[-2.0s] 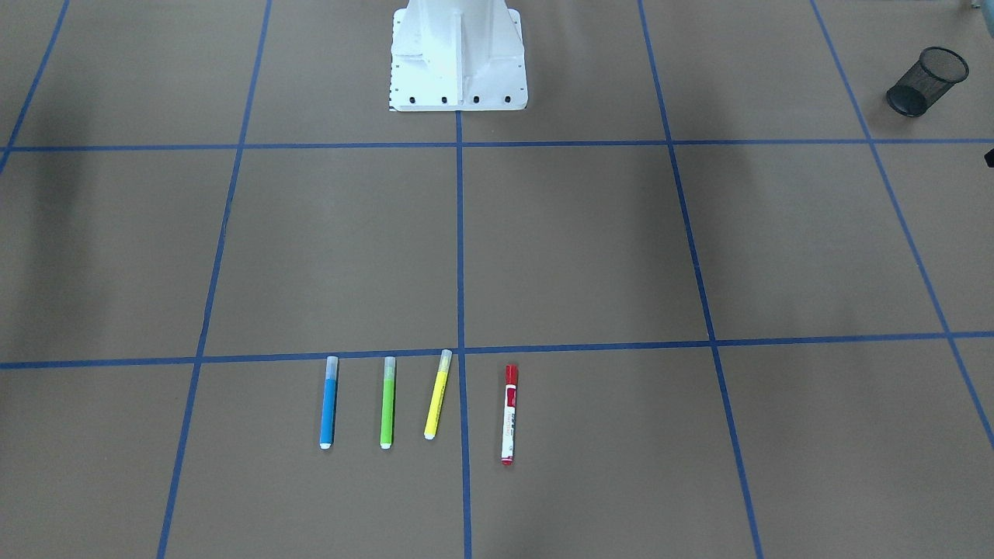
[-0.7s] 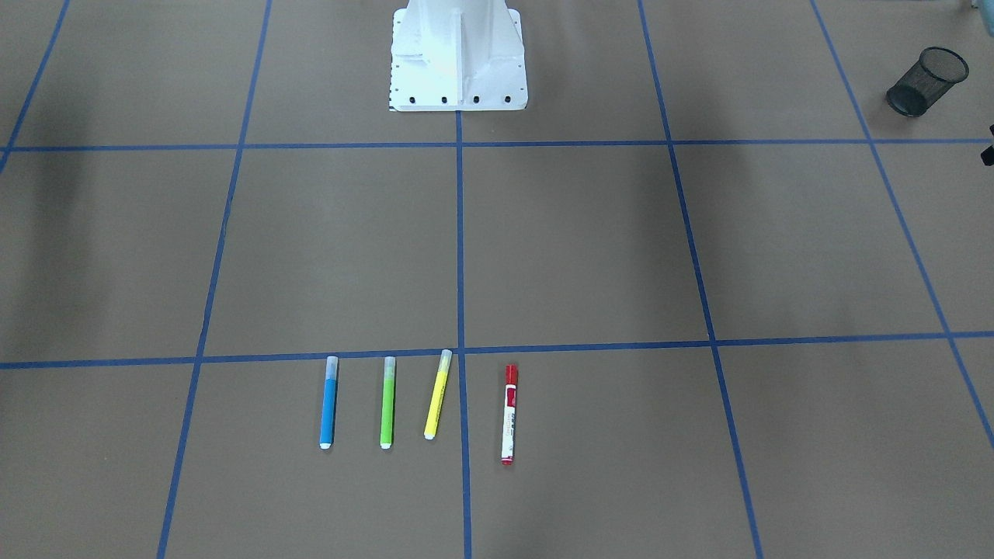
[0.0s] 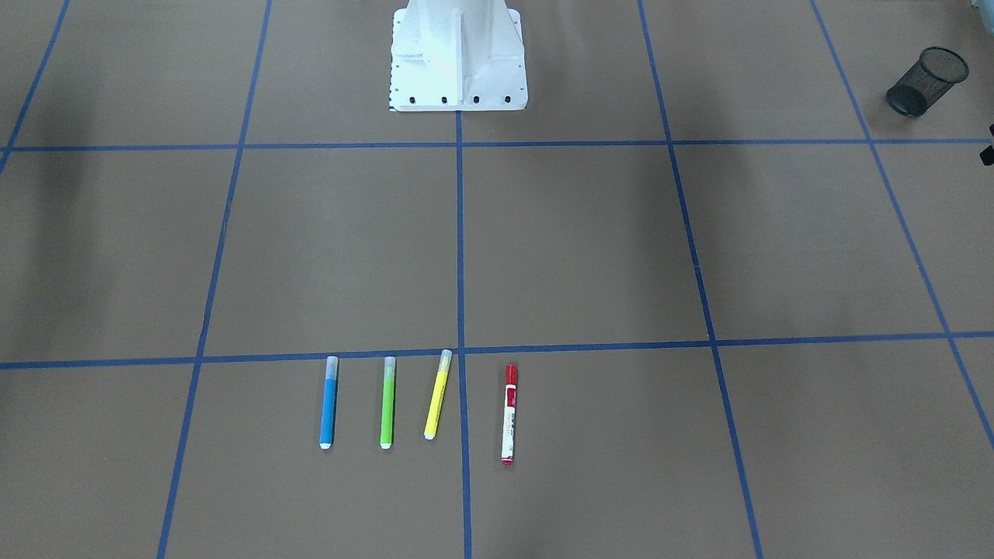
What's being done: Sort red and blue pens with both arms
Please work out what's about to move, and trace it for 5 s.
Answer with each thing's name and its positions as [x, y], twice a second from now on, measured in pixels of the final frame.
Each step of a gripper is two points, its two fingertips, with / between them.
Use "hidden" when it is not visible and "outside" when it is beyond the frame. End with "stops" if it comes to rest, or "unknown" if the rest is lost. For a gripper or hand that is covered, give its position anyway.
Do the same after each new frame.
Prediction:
robot's left gripper: outside/[985, 162] outside/[985, 163] outside/[985, 163] outside/[984, 164] outside/[973, 167] [936, 241]/[877, 232] [767, 312]/[707, 301] [663, 353]/[607, 346] [578, 366]/[525, 361] [541, 379]/[497, 375] [532, 374]/[494, 371]

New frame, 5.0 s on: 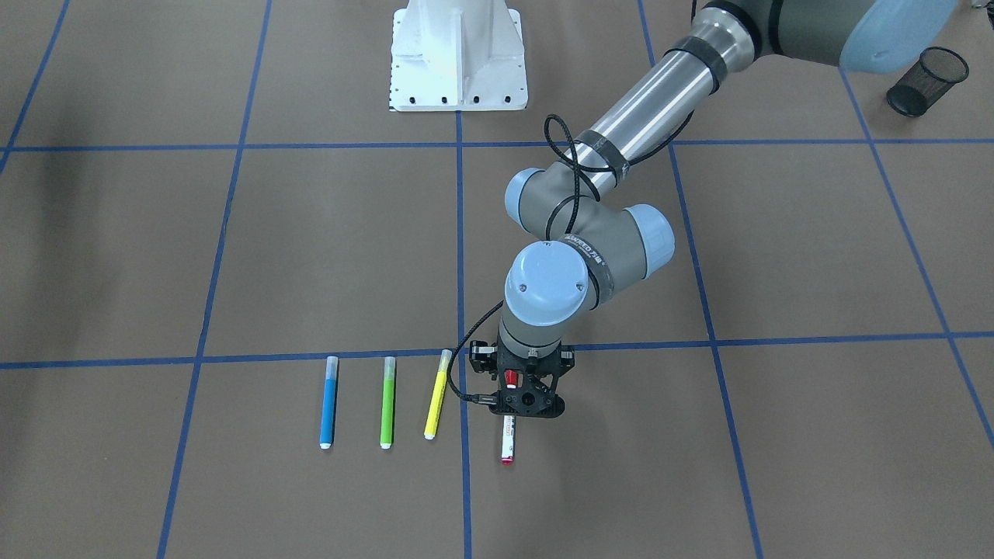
red and white marker: [509, 415] [510, 415] [511, 415] [562, 407] hidden hidden hidden hidden hidden hidden hidden
robot's left gripper: [532, 374]/[494, 371] [526, 371]/[495, 368] [518, 371]/[506, 370] [559, 364]/[548, 364] [672, 365]/[661, 366] [862, 385]/[850, 386] outside outside outside outside outside
robot's right gripper: outside outside outside outside outside outside outside outside [7, 223]/outside [12, 224]/outside [17, 224]/outside

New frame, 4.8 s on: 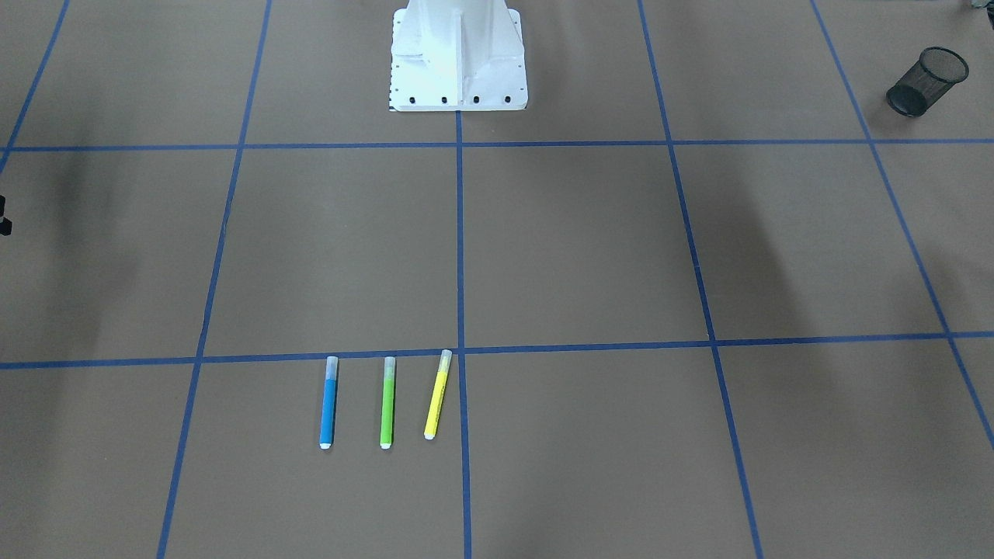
red and white marker: hidden hidden hidden [977, 42] [968, 40] [960, 38] [951, 41] [940, 55] [930, 69] stops
robot's left gripper: outside outside outside [990, 2]/[984, 6] outside outside [963, 4]/[958, 9] [982, 13]/[964, 33] outside/[991, 95] outside outside
robot's right gripper: [15, 224]/outside [19, 225]/outside [24, 224]/outside [32, 224]/outside [34, 224]/outside [34, 226]/outside [34, 227]/outside [35, 228]/outside [36, 232]/outside [42, 247]/outside [101, 283]/[36, 293]

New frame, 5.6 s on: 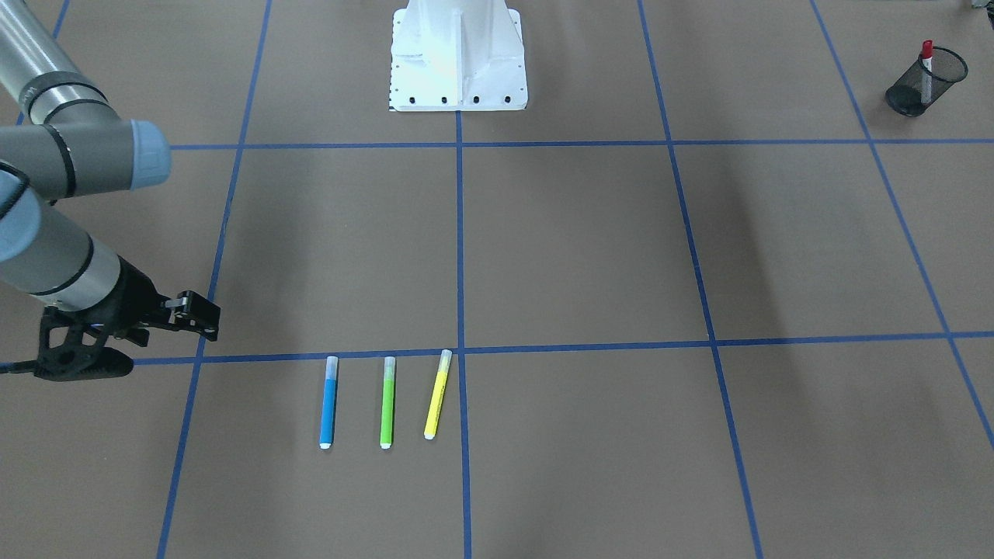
blue pen: [328, 402] [328, 402] [328, 402] [327, 403] [323, 407] [234, 396] [100, 378] [31, 368] hidden hidden hidden
robot's right gripper: [217, 330]/[154, 335] [316, 361]/[258, 361] [354, 359]/[305, 359] [346, 361]/[316, 361] [338, 361]/[328, 361] [287, 366]/[277, 365] [163, 327]/[155, 325] outside outside outside outside

